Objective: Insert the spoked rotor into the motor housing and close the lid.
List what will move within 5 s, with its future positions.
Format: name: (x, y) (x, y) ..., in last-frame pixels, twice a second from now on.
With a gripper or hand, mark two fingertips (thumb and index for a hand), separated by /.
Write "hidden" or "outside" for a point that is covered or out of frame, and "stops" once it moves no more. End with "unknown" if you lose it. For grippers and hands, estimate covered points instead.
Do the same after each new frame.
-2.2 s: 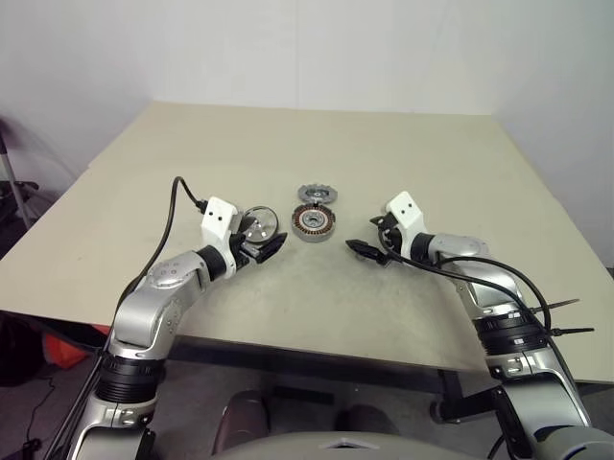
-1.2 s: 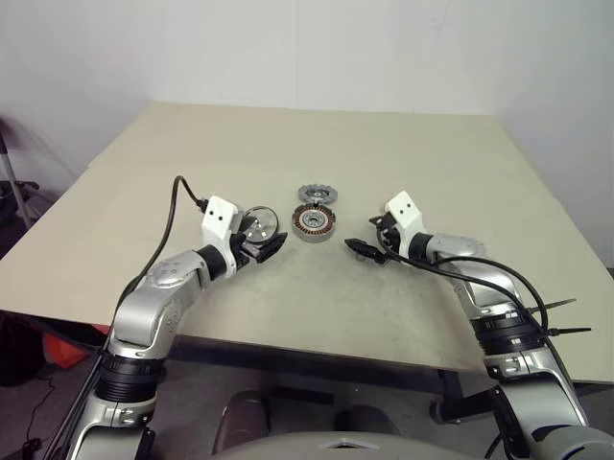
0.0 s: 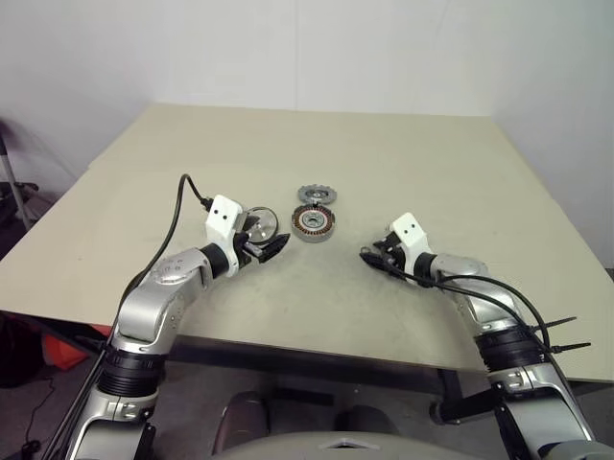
motor housing with copper coils: (313, 222) (313, 222) (313, 222) (313, 222) (313, 222) (313, 222) (316, 221) (321, 226) (329, 250) (327, 255) (327, 255)
gray motor lid: (317, 195) (317, 195) (317, 195) (317, 195) (317, 195) (317, 195) (327, 195) (338, 200) (340, 218) (331, 220) (331, 220)
small metal bearing ring: (366, 251) (384, 248) (405, 247) (405, 247) (405, 247) (405, 247) (405, 247) (405, 247) hidden hidden (405, 247)
left gripper: (260, 217)/(290, 234) (258, 221)/(288, 238) (255, 226)/(285, 242) (256, 225)/(286, 241) (250, 227)/(281, 241) (244, 229)/(275, 242) stops
right gripper: (360, 254)/(372, 244) (379, 251)/(389, 243) (399, 250)/(412, 241) (340, 237)/(349, 218) (330, 244)/(338, 220) (326, 246)/(332, 220) (328, 240)/(331, 220) (335, 240)/(335, 226) (346, 266)/(346, 247) (346, 255)/(350, 233) (364, 235)/(369, 222)

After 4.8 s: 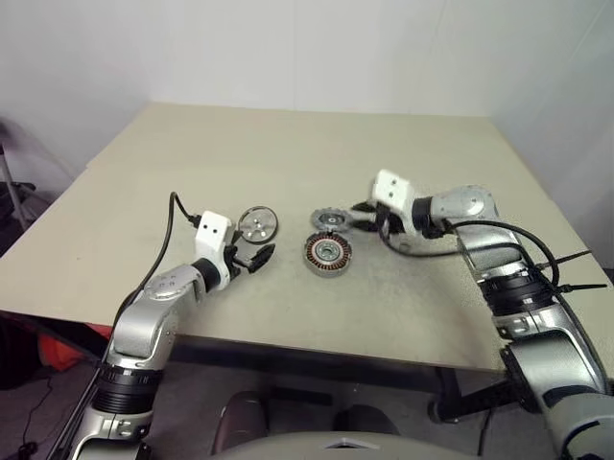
small metal bearing ring: (405, 247) (405, 247) (405, 247) (405, 247) (405, 247) (375, 249) (345, 250) (321, 251) stops
right gripper: (347, 224)/(350, 208) (389, 252)/(398, 242) (391, 252)/(404, 241) (393, 253)/(409, 239) (394, 253)/(413, 238) (367, 254)/(381, 241) (339, 255)/(349, 245) (317, 257)/(323, 247) (321, 254)/(327, 246) (321, 256)/(331, 238) (317, 248)/(324, 238)

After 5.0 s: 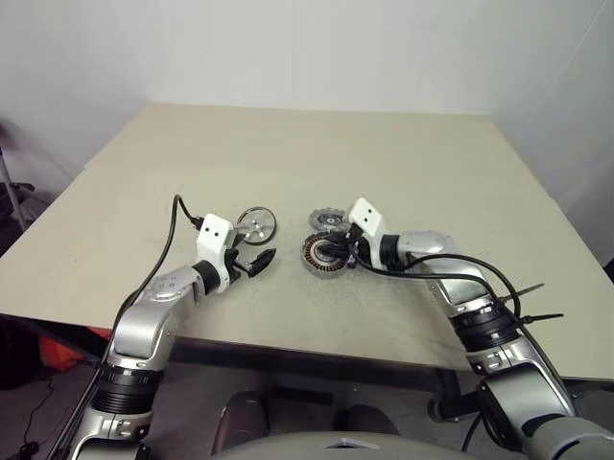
left gripper: (246, 234)/(276, 249) (247, 236)/(277, 251) (247, 236)/(277, 251) (246, 236)/(276, 250) (240, 234)/(272, 248) (240, 233)/(272, 246) (239, 233)/(271, 246) (239, 233)/(271, 246) (239, 234)/(271, 247) (228, 236)/(259, 242) (221, 233)/(245, 225)
right gripper: (317, 248)/(324, 238) (322, 238)/(326, 233) (325, 241)/(329, 237) (328, 244)/(331, 239) (325, 248)/(329, 243) (321, 247)/(327, 242) (322, 244)/(327, 240) (324, 240)/(328, 235) (322, 249)/(328, 241) (322, 220)/(326, 216) (326, 220)/(330, 216)

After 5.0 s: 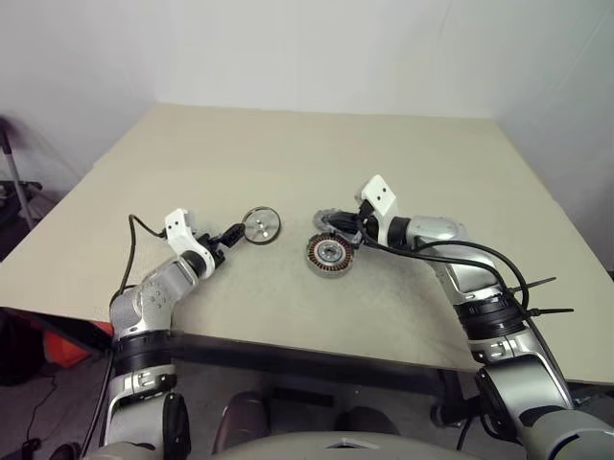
gray motor lid: (335, 220) (341, 221) (341, 221) (341, 221) (341, 221) (341, 221) (341, 221) (341, 221) (341, 221) (343, 223) (353, 232)
spoked metal rotor: (261, 225) (267, 225) (273, 224) (270, 221) (270, 216) (283, 209) (295, 202) (327, 225) (342, 244) (336, 249) (328, 255)
left gripper: (221, 233)/(245, 225) (249, 228)/(267, 222) (266, 219)/(271, 213) (272, 222)/(275, 217) (272, 218)/(275, 212) (281, 215)/(284, 209) (289, 211)/(293, 206) (319, 234)/(322, 228) (337, 250)/(339, 244) (333, 249)/(336, 242) (302, 241)/(306, 236)
right gripper: (326, 220)/(330, 216) (326, 219)/(330, 215) (327, 218)/(331, 214) (329, 217)/(333, 212) (334, 217)/(337, 212) (356, 217)/(360, 212) (378, 217)/(383, 213) (393, 218)/(398, 214) (398, 218)/(403, 214) (392, 215)/(397, 211) (372, 216)/(377, 212)

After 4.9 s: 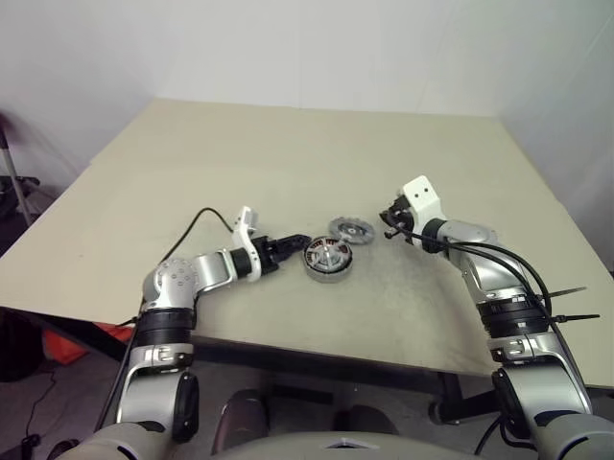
motor housing with copper coils: (328, 260) (328, 261) (326, 261) (326, 261) (326, 261) (326, 261) (326, 261) (325, 257) (324, 251) (323, 245) (299, 232)
gray motor lid: (352, 231) (356, 236) (354, 235) (354, 235) (354, 235) (354, 235) (354, 235) (357, 239) (364, 245) (370, 252) (347, 254)
spoked metal rotor: (328, 254) (328, 258) (326, 257) (326, 257) (326, 257) (326, 257) (326, 257) (325, 254) (325, 248) (325, 242) (302, 228)
left gripper: (307, 242)/(311, 238) (287, 236)/(293, 232) (278, 242)/(291, 240) (263, 239)/(282, 240) (261, 239)/(283, 248) (260, 247)/(283, 257) (258, 250)/(281, 259) (256, 249)/(279, 258) (253, 248)/(276, 256) stops
right gripper: (379, 216)/(384, 212) (348, 224)/(353, 219) (329, 248)/(334, 243) (332, 244)/(337, 237) (358, 268)/(358, 256) (361, 277)/(353, 254) (357, 276)/(349, 251) (350, 272)/(343, 249) (347, 268)/(341, 248) (343, 264)/(339, 247) (315, 250)/(316, 233)

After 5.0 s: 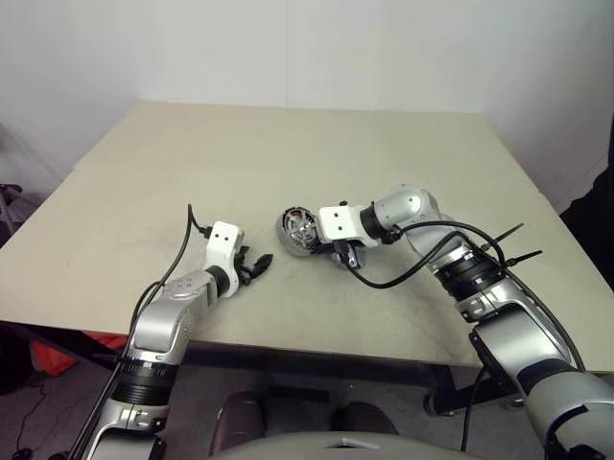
motor housing with copper coils: (299, 232) (300, 249) (297, 249) (299, 249) (302, 247) (303, 247) (303, 247) (303, 246) (305, 241) (307, 237) (310, 251)
gray motor lid: (347, 254) (351, 264) (347, 263) (349, 260) (331, 231) (312, 213) (306, 214) (309, 212) (320, 207) (327, 209) (340, 228)
spoked metal rotor: (302, 228) (300, 245) (297, 245) (299, 245) (303, 244) (304, 243) (303, 243) (303, 242) (306, 237) (309, 234) (312, 246)
left gripper: (249, 247)/(272, 255) (206, 242)/(232, 247) (220, 245)/(245, 251) (226, 240)/(250, 245) (227, 237)/(252, 242) (230, 237)/(254, 241) (237, 238)/(261, 243) (239, 243)/(262, 248) (236, 244)/(260, 249) stops
right gripper: (315, 250)/(316, 233) (314, 266)/(314, 248) (306, 259)/(299, 236) (305, 241)/(309, 219) (306, 237)/(312, 216) (322, 252)/(322, 230) (338, 262)/(330, 242) (339, 262)/(328, 244) (330, 258)/(325, 242) (326, 254)/(323, 238) (321, 269)/(322, 255)
human hand: outside outside (522, 191)/(509, 207) (383, 219)/(369, 224) (303, 231)/(291, 232) (366, 198)/(355, 198) outside outside outside outside outside

